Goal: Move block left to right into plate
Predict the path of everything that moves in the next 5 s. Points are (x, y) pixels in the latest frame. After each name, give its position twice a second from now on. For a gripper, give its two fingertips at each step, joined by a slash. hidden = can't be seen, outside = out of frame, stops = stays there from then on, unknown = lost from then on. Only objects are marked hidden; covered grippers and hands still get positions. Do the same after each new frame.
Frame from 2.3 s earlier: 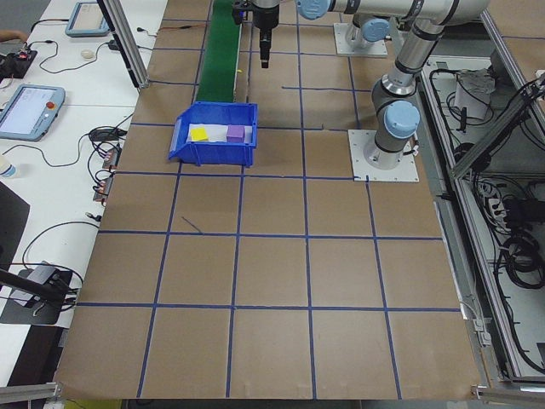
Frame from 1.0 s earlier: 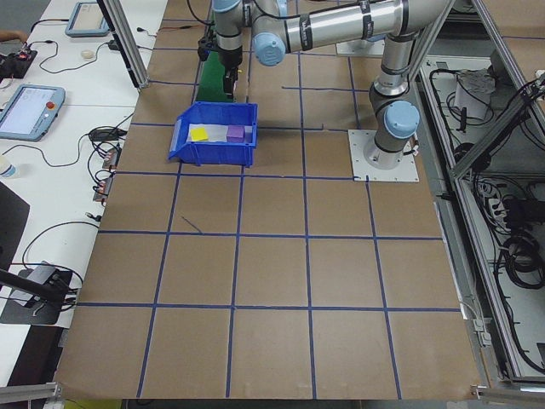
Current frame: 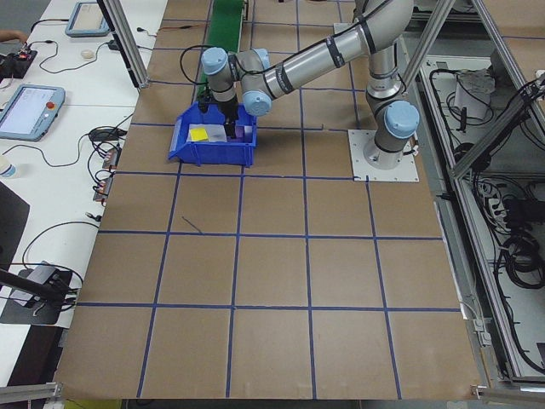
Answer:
purple block: (236, 135) (232, 128) (228, 114) (223, 83) (220, 75) (219, 82) (216, 87) hidden hidden hidden (219, 64)
robot's left gripper: (234, 137)/(236, 122) (233, 137)/(234, 129) (224, 115)/(225, 106) (221, 77)/(222, 69) (217, 76)/(219, 67) (217, 84)/(220, 71) (215, 87)/(219, 72) (210, 83)/(212, 67) (204, 111)/(203, 93) (201, 135)/(198, 117) (200, 141)/(197, 129)
robot's right gripper: (281, 2)/outside (281, 2)/outside (282, 2)/outside (282, 3)/outside (282, 3)/outside (277, 4)/outside (245, 24)/(245, 15) (228, 32)/(231, 26) (225, 36)/(229, 32) (224, 40)/(229, 37) (226, 44)/(230, 40)

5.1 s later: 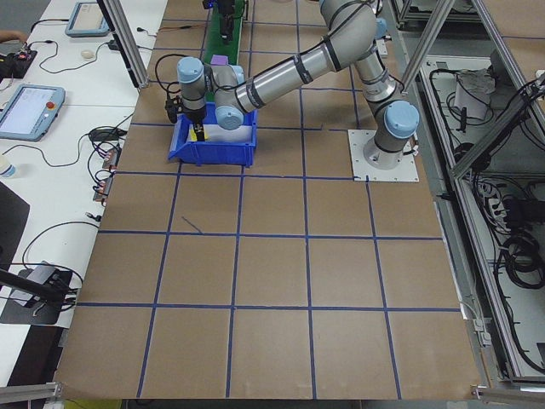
yellow block: (198, 135) (201, 123) (204, 110) (208, 99) (212, 89) (216, 82) (216, 84) (215, 87) (215, 89) (215, 84) (216, 79)
robot's left gripper: (200, 141)/(197, 130) (196, 139)/(194, 130) (198, 121)/(197, 112) (210, 94)/(209, 86) (215, 83)/(216, 75) (215, 82)/(217, 75) (216, 88)/(217, 81) (214, 96)/(217, 81) (211, 94)/(213, 77) (220, 76)/(222, 60) (244, 77)/(244, 61)
robot's right gripper: (226, 44)/(231, 41) (225, 44)/(230, 40) (223, 44)/(227, 41) (222, 44)/(227, 41) (222, 46)/(227, 43) (222, 51)/(224, 49) (223, 25)/(223, 22) outside outside outside outside

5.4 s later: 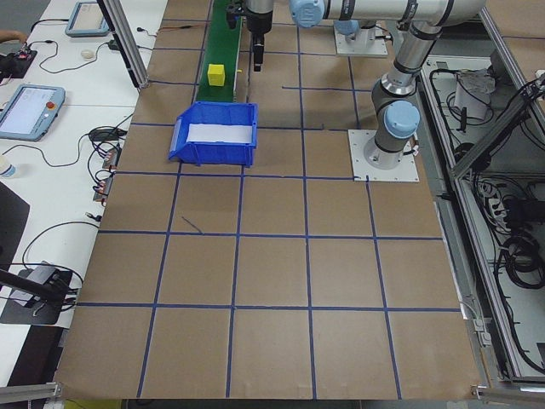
yellow block: (216, 75) (217, 70) (218, 65) (219, 60) (219, 55) (220, 51) (220, 47) (221, 44) (221, 41) (221, 39) (221, 37)
robot's right gripper: outside (240, 7)/outside (230, 22)/(234, 17) (222, 30)/(227, 26) (220, 35)/(226, 31) stops

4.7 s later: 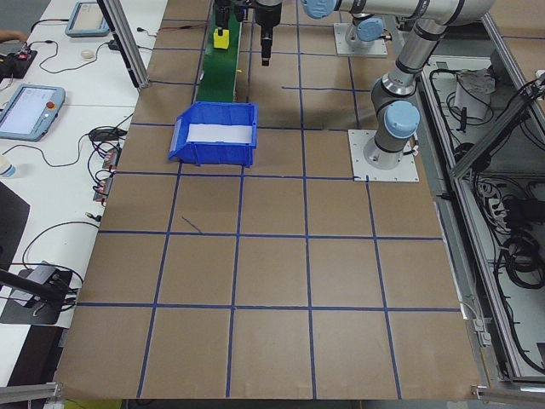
yellow block: (221, 38) (221, 36) (221, 24) (221, 13) hidden hidden hidden hidden hidden hidden hidden
robot's right gripper: (221, 35)/(226, 31) (221, 36)/(226, 31) (225, 37)/(225, 36) (226, 6)/(226, 5) outside outside outside outside outside outside outside

